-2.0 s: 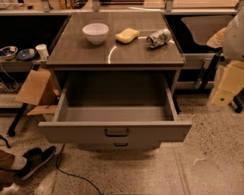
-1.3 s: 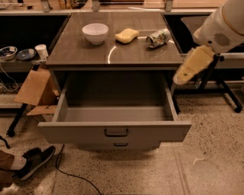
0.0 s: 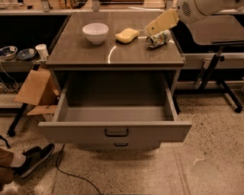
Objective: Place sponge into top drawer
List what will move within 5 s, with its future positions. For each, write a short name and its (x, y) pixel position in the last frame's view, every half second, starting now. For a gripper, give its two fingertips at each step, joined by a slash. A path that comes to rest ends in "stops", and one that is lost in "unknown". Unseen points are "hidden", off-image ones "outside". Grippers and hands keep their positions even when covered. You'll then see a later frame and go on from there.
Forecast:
yellow sponge: (127, 35) (127, 35) (127, 35) (127, 35) (127, 35) (127, 35) (127, 35) (127, 35) (127, 35) (132, 31) (137, 25)
robot gripper with yellow fingers: (146, 34)/(145, 30) (130, 34)/(129, 30) (111, 35)/(110, 31) (99, 35)/(98, 32) (99, 36)/(98, 32) (102, 37)/(102, 33) (108, 40)/(108, 34) (113, 42)/(114, 35) (116, 42)/(117, 35) (122, 35)/(122, 30) (128, 30)/(127, 25)

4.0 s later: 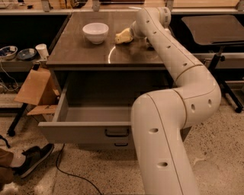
yellow sponge: (127, 35) (132, 31) (137, 25) (142, 20) (147, 14) (157, 22) (161, 39) (163, 60) (162, 75) (158, 83) (150, 88)
robot gripper with yellow fingers: (116, 42)/(117, 35) (122, 35)/(122, 30) (128, 30)/(127, 25) (133, 26)/(132, 21) (139, 21)/(137, 16) (152, 32)/(149, 26) (158, 50)/(155, 44) (163, 70)/(159, 63) (165, 85)/(160, 78) (162, 92)/(157, 86) (153, 96)/(149, 90)

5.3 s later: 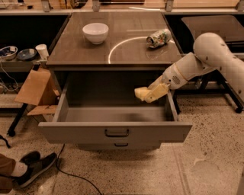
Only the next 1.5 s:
yellow sponge: (144, 94) (141, 98) (140, 100) (139, 101)
robot gripper with yellow fingers: (146, 101)/(143, 94) (143, 104)/(140, 98) (141, 105)/(138, 100) (140, 106)/(138, 101)

